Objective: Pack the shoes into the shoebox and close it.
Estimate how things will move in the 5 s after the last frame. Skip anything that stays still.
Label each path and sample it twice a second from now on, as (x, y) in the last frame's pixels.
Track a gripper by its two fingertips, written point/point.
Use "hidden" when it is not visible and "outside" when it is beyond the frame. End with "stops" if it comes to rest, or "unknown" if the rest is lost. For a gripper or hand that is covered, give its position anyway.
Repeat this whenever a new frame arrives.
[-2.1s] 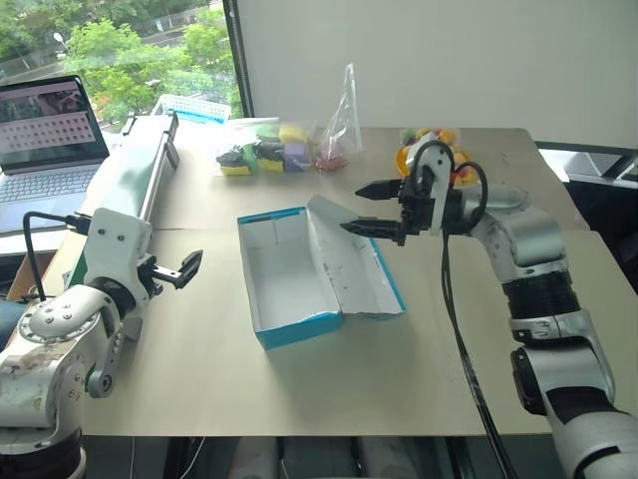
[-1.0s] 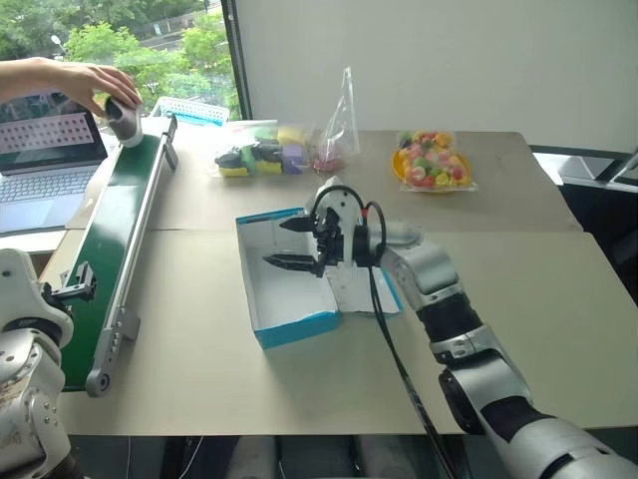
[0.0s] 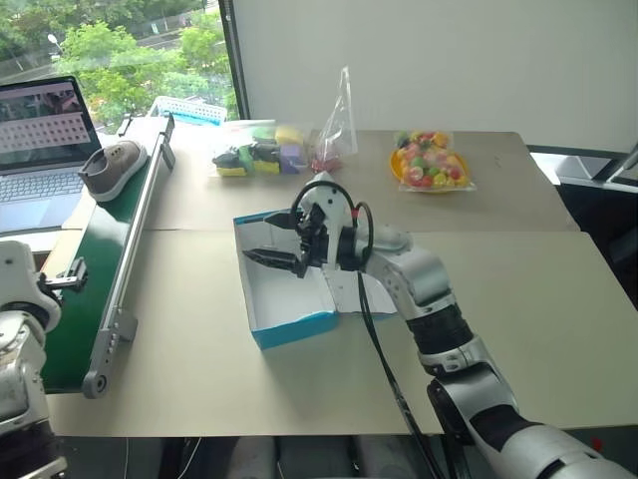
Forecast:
gray-brown sneaker: (114, 170) (99, 207) (88, 241) (123, 212) (237, 134) (302, 132) (320, 131) (310, 141) (319, 162) (299, 257) (307, 279)
left gripper: (87, 272)/(82, 257) (91, 273)/(88, 261) (99, 271)/(58, 255) (131, 238)/(92, 219) (247, 167)/(205, 146) (312, 167)/(269, 148) (329, 169)/(285, 149) (320, 184)/(276, 145) (251, 197)/(210, 170) (255, 213)/(218, 183) (264, 223)/(232, 190)
right gripper: (242, 251)/(263, 220) (259, 284)/(274, 249) (264, 282)/(281, 249) (271, 249)/(288, 224) (288, 133)/(296, 139) (311, 105)/(319, 111) (318, 110)/(325, 117) (314, 138)/(320, 137) (321, 151)/(327, 149) (292, 241)/(297, 237) (292, 266)/(296, 253)

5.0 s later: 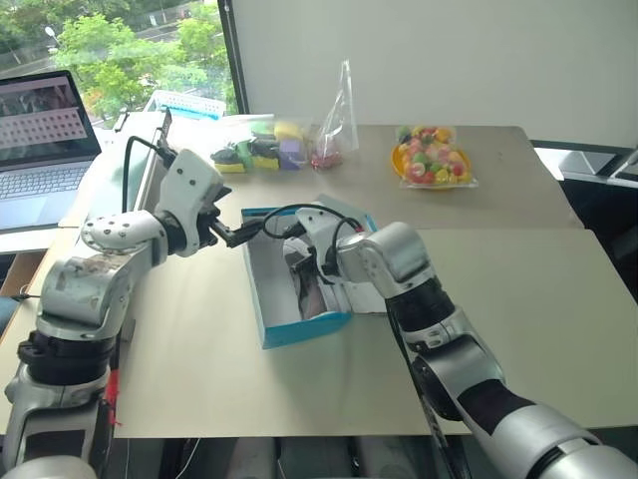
gray-brown sneaker: hidden hidden hidden hidden (133, 127) (123, 154) (111, 187) (98, 221) (101, 230) (142, 189) (289, 187)
left gripper: (264, 223)/(232, 190) (260, 235)/(227, 203) (236, 240)/(201, 216) (138, 242)/(89, 246) (125, 263)/(79, 269) (118, 249)/(75, 255) (117, 221)/(76, 223) (112, 219)/(79, 217) (112, 218)/(87, 214) (152, 175)/(128, 177) (303, 178)/(279, 175)
right gripper: (292, 266)/(296, 253) (280, 218)/(292, 192) (268, 184)/(299, 159) (274, 236)/(288, 198) (253, 241)/(265, 203) (248, 249)/(267, 213) (248, 246)/(267, 211) (251, 245)/(271, 212) (253, 238)/(275, 209) (261, 207)/(285, 190) (315, 151)/(322, 153)

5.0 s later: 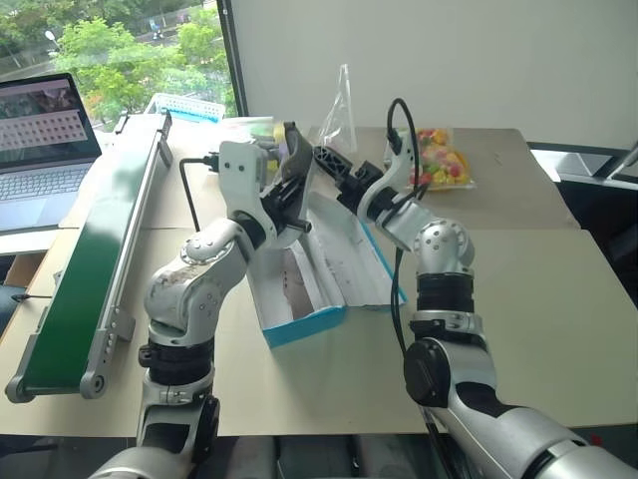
gray-brown sneaker: (301, 280) (302, 281) (303, 281) (300, 280) (300, 280) (301, 282) (299, 284) (303, 286) (303, 286) (301, 292) (303, 296)
gray-brown sneaker: (289, 187) (302, 186) (315, 186) (308, 192) (299, 216) (276, 263) (274, 278) (276, 293) (276, 294) (273, 299) (276, 303)
blue shoebox with hinged lid: (311, 271) (311, 271) (311, 271) (311, 271) (311, 271) (308, 272) (302, 273) (305, 276) (305, 276) (306, 284) (307, 288)
left gripper: (303, 178)/(279, 175) (319, 176)/(294, 173) (335, 177)/(309, 174) (300, 197)/(275, 187) (247, 212)/(222, 196) (235, 217)/(212, 200) (239, 239)/(218, 220) (231, 270)/(213, 250) (233, 276)/(216, 254) (262, 287)/(251, 260) (270, 284)/(265, 256)
right gripper: (315, 151)/(322, 153) (318, 148)/(325, 149) (320, 149)/(327, 149) (309, 156)/(315, 153) (291, 179)/(297, 175) (259, 228)/(265, 223) (257, 249)/(263, 242) (259, 273)/(251, 244) (241, 257)/(244, 231) (331, 255)/(343, 244) (374, 306)/(381, 303)

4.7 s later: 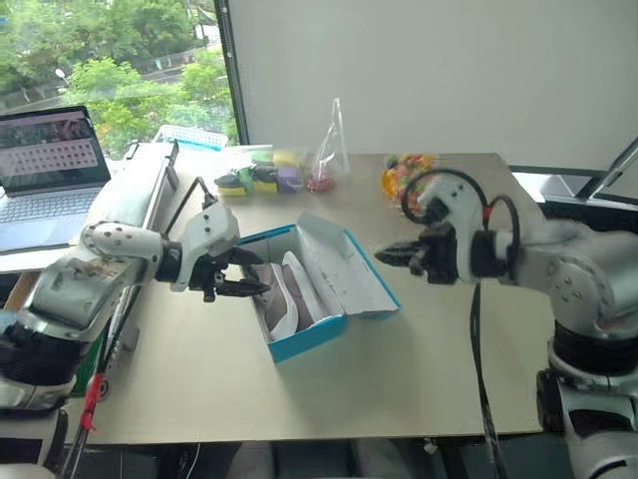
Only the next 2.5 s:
blue shoebox with hinged lid: (308, 286) (307, 289) (307, 289) (309, 274) (290, 289) (286, 291)
left gripper: (270, 288)/(264, 261) (270, 280)/(266, 252) (256, 282)/(249, 253) (255, 281)/(248, 252) (246, 302)/(237, 275) (237, 312)/(225, 286)
right gripper: (375, 255)/(383, 250) (373, 339)/(380, 337) (352, 323)/(356, 318) (390, 269)/(395, 264) (316, 270)/(322, 265) (285, 292)/(292, 288)

